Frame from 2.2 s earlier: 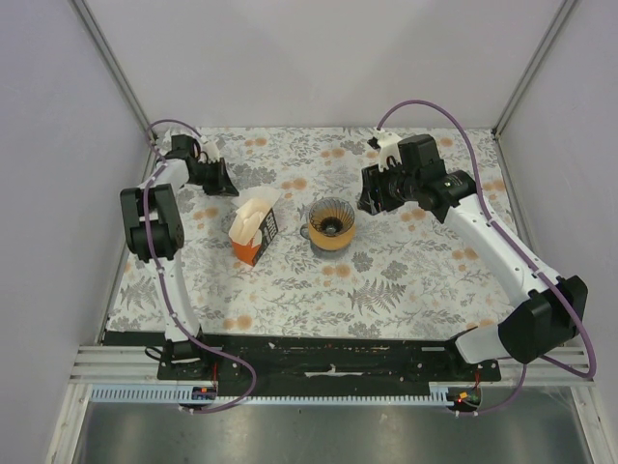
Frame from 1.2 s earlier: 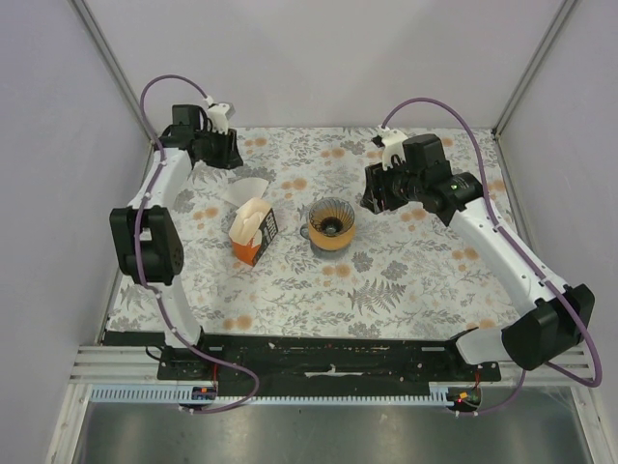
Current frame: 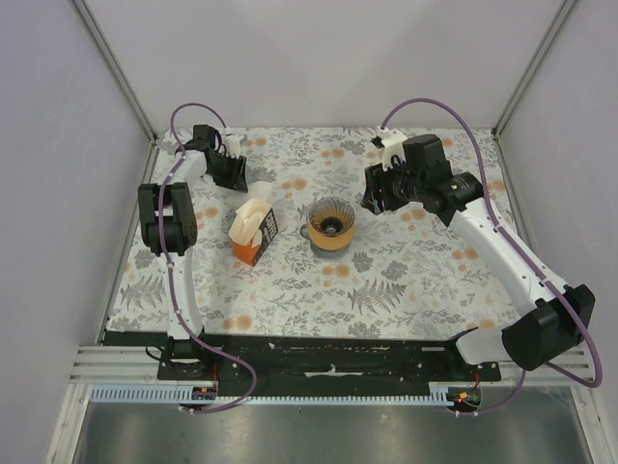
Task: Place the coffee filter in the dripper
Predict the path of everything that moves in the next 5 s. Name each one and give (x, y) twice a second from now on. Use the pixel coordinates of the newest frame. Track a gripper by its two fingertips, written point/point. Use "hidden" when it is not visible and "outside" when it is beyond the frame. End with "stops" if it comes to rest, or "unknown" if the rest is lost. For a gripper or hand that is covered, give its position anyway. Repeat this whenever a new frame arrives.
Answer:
robot's left gripper: (240, 189)/(247, 191) (245, 183)/(245, 183) (250, 163)/(255, 165) (256, 172)/(277, 184) (255, 182)/(256, 182) (261, 160)/(261, 160) (260, 124)/(280, 138) (232, 174)/(255, 181) (249, 177)/(271, 184) (253, 185)/(253, 185) (234, 184)/(251, 188)
robot's right gripper: (362, 203)/(378, 196) (362, 203)/(378, 196) (365, 200)/(381, 192) (365, 204)/(382, 196) (367, 209)/(384, 201) (369, 207)/(386, 198) (371, 205)/(388, 195) (369, 205)/(387, 196) (366, 196)/(385, 188) stops

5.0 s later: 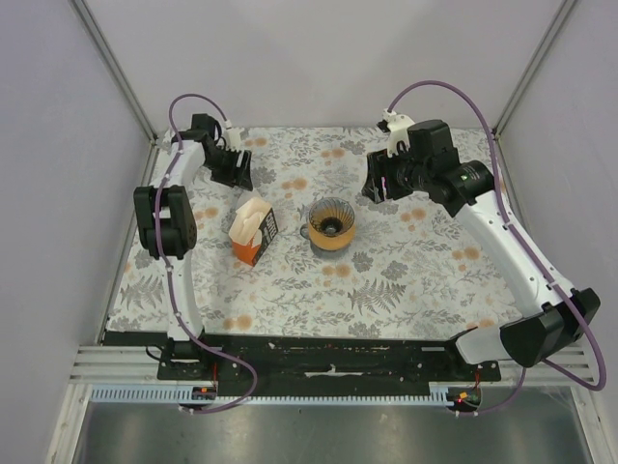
white paper coffee filter: (250, 203) (247, 189) (244, 174) (266, 182) (291, 205) hidden hidden hidden hidden hidden hidden
robot's left gripper: (235, 186)/(251, 189) (248, 203)/(248, 203) (238, 173)/(238, 173) (263, 164)/(263, 164) (308, 213)/(308, 213) (330, 241)/(330, 241) (327, 238)/(327, 238) stops
robot's right gripper: (364, 191)/(383, 184) (362, 192)/(381, 185) (362, 192)/(381, 185) (362, 165)/(387, 154) (353, 170)/(376, 151) (336, 213)/(347, 199) (332, 224)/(340, 213) (330, 222)/(336, 215) (330, 230)/(335, 220) (329, 229)/(334, 220) (331, 227)/(331, 227)

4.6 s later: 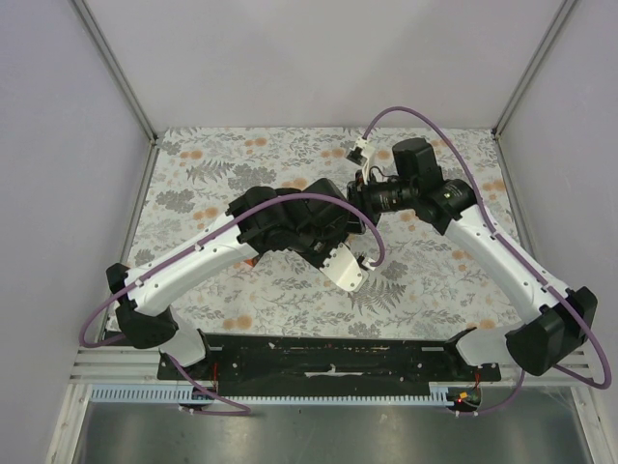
robot's left gripper: (322, 241)/(322, 241) (324, 238)/(324, 238) (333, 221)/(324, 245) (292, 151)/(318, 172) (301, 177)/(324, 185) (307, 198)/(312, 199) (312, 206)/(312, 206) (318, 209)/(318, 209) (314, 206)/(323, 211) (305, 205)/(321, 214) (301, 189)/(319, 196)
robot's right gripper: (329, 228)/(334, 220) (333, 224)/(333, 224) (343, 196)/(343, 196) (347, 184)/(347, 184) (342, 195)/(342, 195) (340, 200)/(340, 200) (345, 198)/(345, 198) (345, 200)/(347, 199) (331, 211)/(331, 211) (329, 206)/(329, 206) (326, 213)/(326, 213)

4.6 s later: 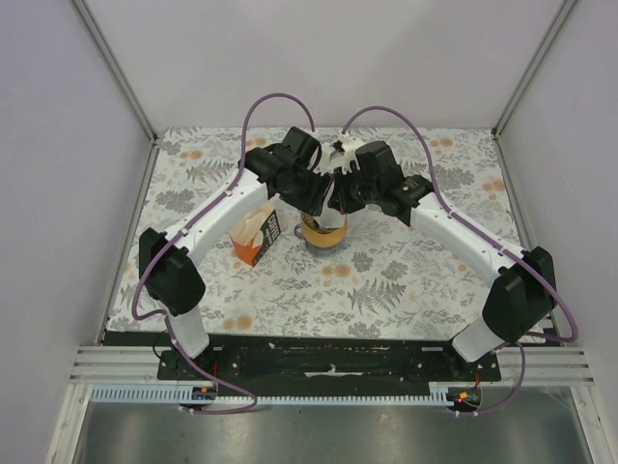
robot's left gripper: (303, 204)/(320, 212) (302, 183)/(321, 190) (292, 194)/(311, 195) (286, 206)/(305, 204) (288, 207)/(306, 205) (295, 209)/(307, 208) (308, 208)/(308, 208) stops
robot's right gripper: (329, 205)/(329, 205) (326, 214)/(326, 214) (316, 213)/(316, 213) (315, 217)/(315, 217) (314, 216)/(314, 216) (314, 220)/(314, 220) (314, 220)/(314, 220) (322, 200)/(327, 196) (320, 203)/(330, 179) (315, 206)/(318, 197) (319, 205)/(319, 205)

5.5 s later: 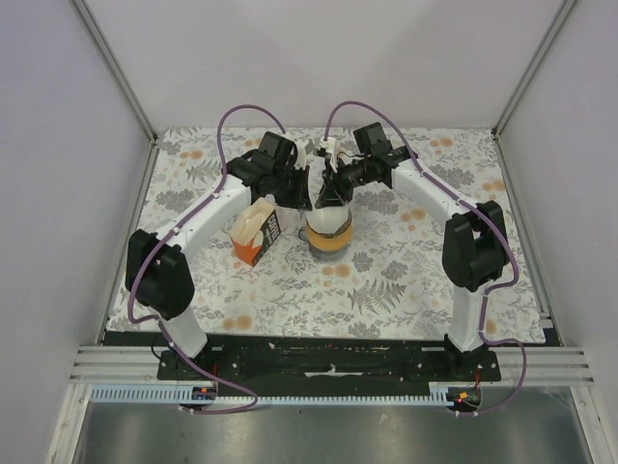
robot's right gripper: (316, 205)/(317, 200) (317, 207)/(318, 200) (332, 207)/(342, 194) (338, 213)/(340, 211) (335, 219)/(346, 210) (343, 221)/(351, 217) (344, 218)/(344, 218) (338, 222)/(355, 213) (345, 227)/(357, 195) (349, 246)/(340, 215) (344, 244)/(340, 234)

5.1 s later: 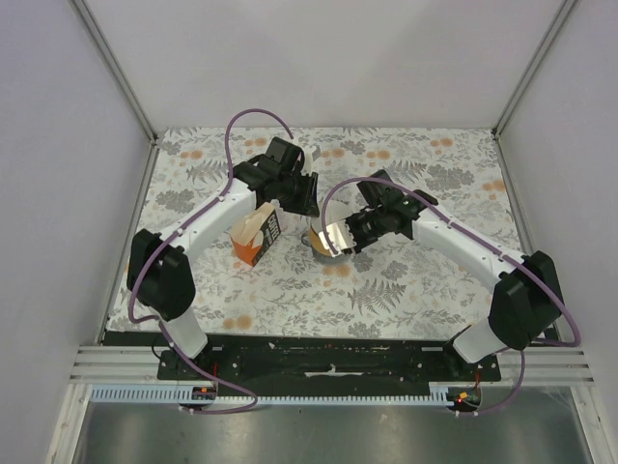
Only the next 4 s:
robot's left gripper: (312, 213)/(318, 214) (312, 213)/(318, 214) (312, 213)/(319, 214) (312, 213)/(319, 214) (308, 213)/(315, 214) (310, 214)/(319, 216) (309, 206)/(323, 209) (294, 179)/(309, 181) (204, 158)/(222, 155)
robot's right gripper: (344, 243)/(340, 235) (344, 248)/(337, 234) (334, 245)/(332, 241) (333, 249)/(326, 235) (326, 238)/(325, 236) (330, 249)/(320, 223) (337, 251)/(325, 218) (360, 211)/(371, 176) (411, 176)/(442, 172)

